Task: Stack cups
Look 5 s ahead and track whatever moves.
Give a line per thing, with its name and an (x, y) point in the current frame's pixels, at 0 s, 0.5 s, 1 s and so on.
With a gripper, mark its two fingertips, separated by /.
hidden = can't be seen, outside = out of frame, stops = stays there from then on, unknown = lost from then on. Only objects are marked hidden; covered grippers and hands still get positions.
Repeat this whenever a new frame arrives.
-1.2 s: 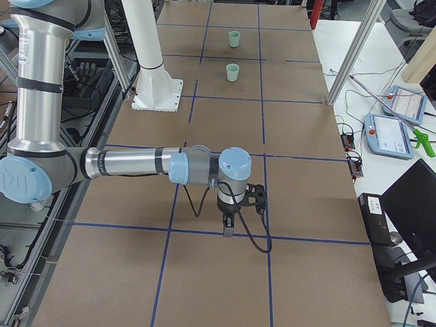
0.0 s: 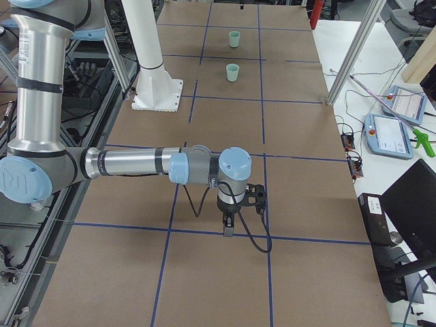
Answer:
light green cup: (234, 39) (234, 39) (234, 39) (235, 39) (236, 39) (244, 36) (249, 41) (244, 51) (237, 58) (234, 61) (233, 64)
right gripper: (242, 10)/(242, 8) (240, 21)/(240, 20) (238, 32)/(238, 30) (238, 33)/(238, 31) (237, 33)/(237, 32) (244, 31)/(244, 29) (248, 34)/(248, 33) (242, 44)/(242, 43) (235, 51)/(235, 50) (234, 52)/(234, 50) (237, 46)/(237, 44)

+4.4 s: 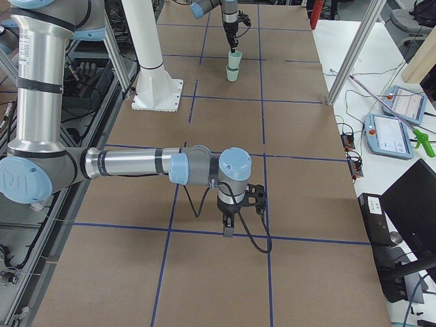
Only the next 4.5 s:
light green cup: (234, 60) (234, 63) (233, 67) stops
right gripper: (233, 53)/(233, 52) (236, 47)/(236, 46) (240, 42)/(240, 39) (243, 37)/(243, 35) outside outside outside outside outside outside

